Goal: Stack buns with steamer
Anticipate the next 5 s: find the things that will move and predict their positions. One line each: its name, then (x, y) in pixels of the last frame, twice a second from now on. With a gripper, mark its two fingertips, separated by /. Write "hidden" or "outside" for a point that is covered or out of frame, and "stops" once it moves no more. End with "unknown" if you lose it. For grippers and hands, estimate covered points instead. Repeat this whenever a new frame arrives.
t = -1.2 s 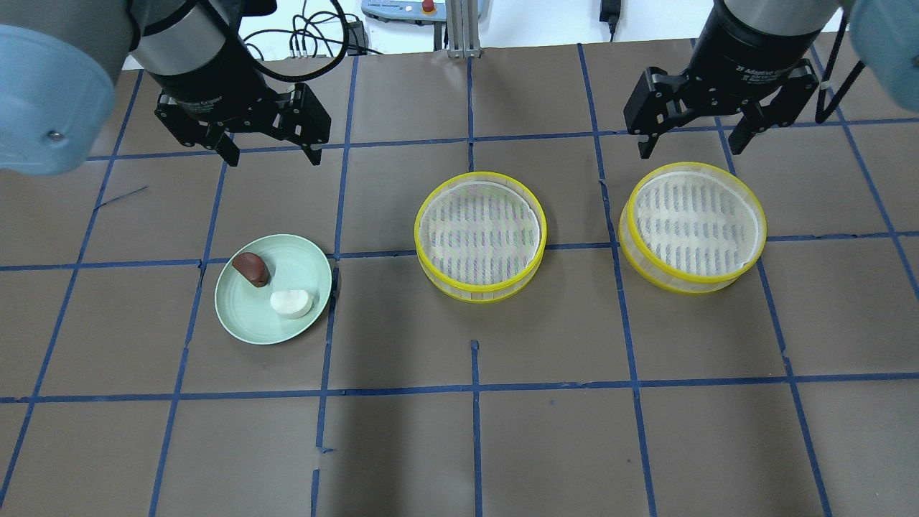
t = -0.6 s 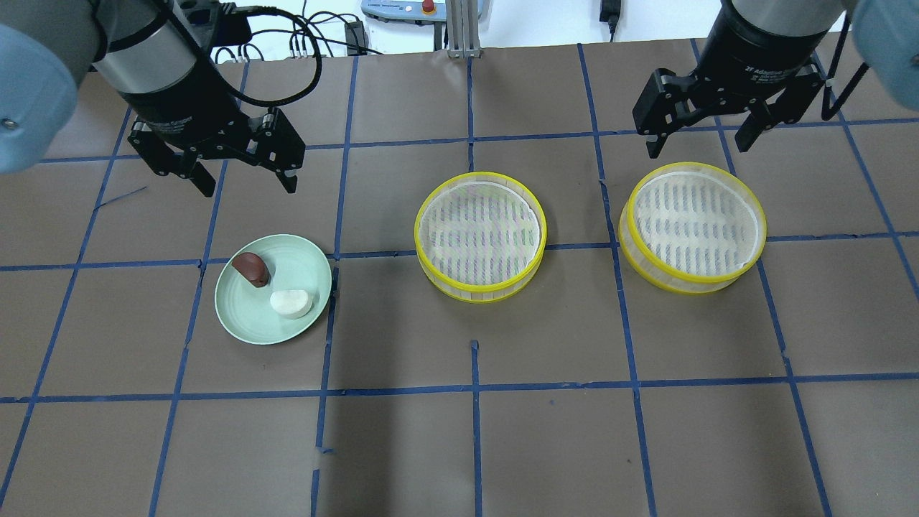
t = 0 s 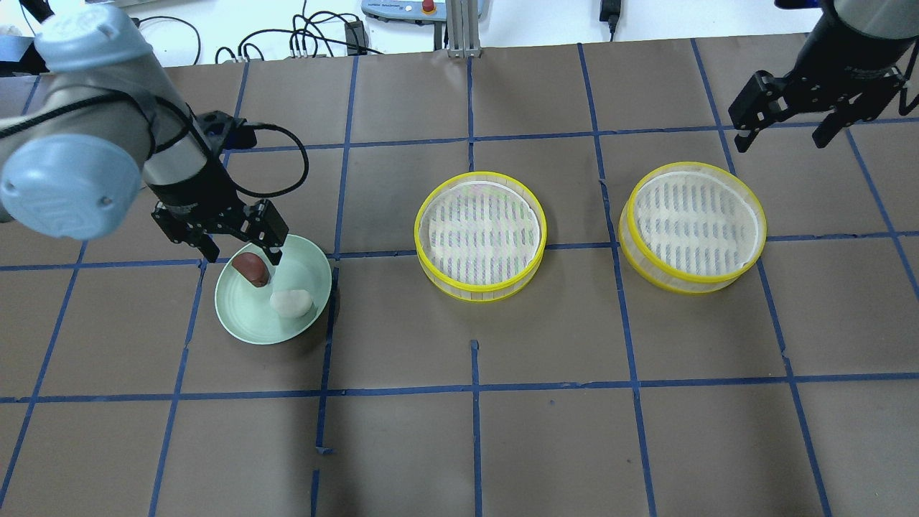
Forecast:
white bun: (292, 302) (292, 302) (290, 302) (302, 279) (400, 244) (457, 238) (440, 249) (438, 250) (438, 250) (438, 250) hidden
yellow-rimmed steamer tray: (692, 227) (692, 227) (692, 227) (691, 228) (700, 208) (685, 183) (654, 168) (590, 158) (524, 182) (485, 205) (481, 215)
robot's left gripper: (220, 259)/(277, 260) (264, 301)/(311, 302) (278, 306)/(312, 307) (291, 283)/(301, 283) (401, 244)/(407, 239) (461, 231)/(482, 207) (443, 231)/(482, 193) (346, 228)/(397, 216) (254, 252)/(303, 258) (231, 252)/(276, 267) (233, 260)/(275, 278)
robot's right gripper: (736, 147)/(807, 143) (753, 187)/(810, 184) (729, 228)/(778, 226) (738, 231)/(761, 230) (766, 199)/(770, 198) (755, 177)/(760, 177) (714, 162)/(720, 162) (634, 167)/(639, 168) (575, 194)/(580, 195) (549, 217)/(555, 218) (546, 222)/(551, 223)

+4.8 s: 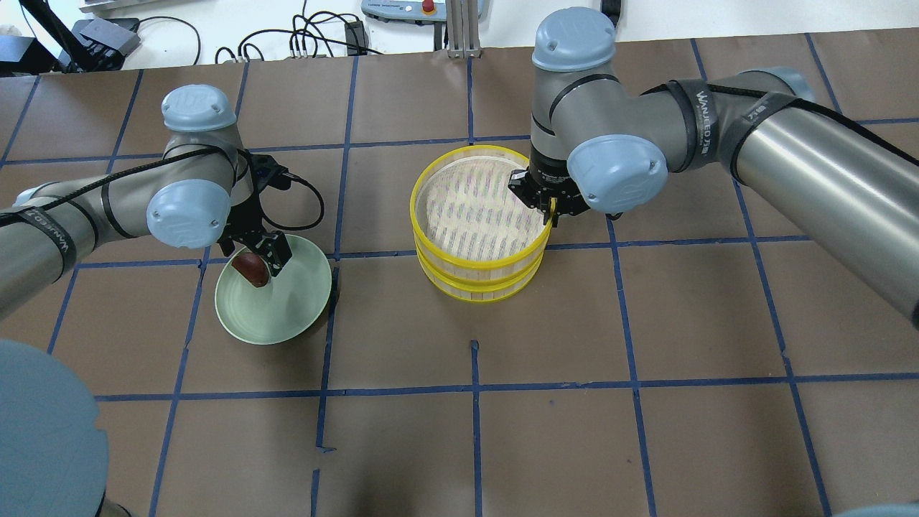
brown bun: (251, 269) (251, 269) (251, 268) (265, 257) (314, 233) (392, 198) (456, 184) (484, 179) (495, 176) (504, 174) (505, 176)
robot's left gripper: (232, 256)/(275, 273) (234, 267)/(275, 284) (243, 272)/(264, 281) (265, 258)/(278, 260) (324, 237)/(339, 231) (407, 200)/(413, 192) (472, 187)/(475, 179) (478, 195)/(483, 181) (465, 211)/(487, 166) (402, 226)/(443, 189) (321, 213)/(377, 211)
robot's right gripper: (547, 220)/(552, 221) (544, 224)/(549, 224) (537, 220)/(558, 224) (552, 179)/(603, 187) (628, 147)/(702, 150) (644, 139)/(725, 140) stops

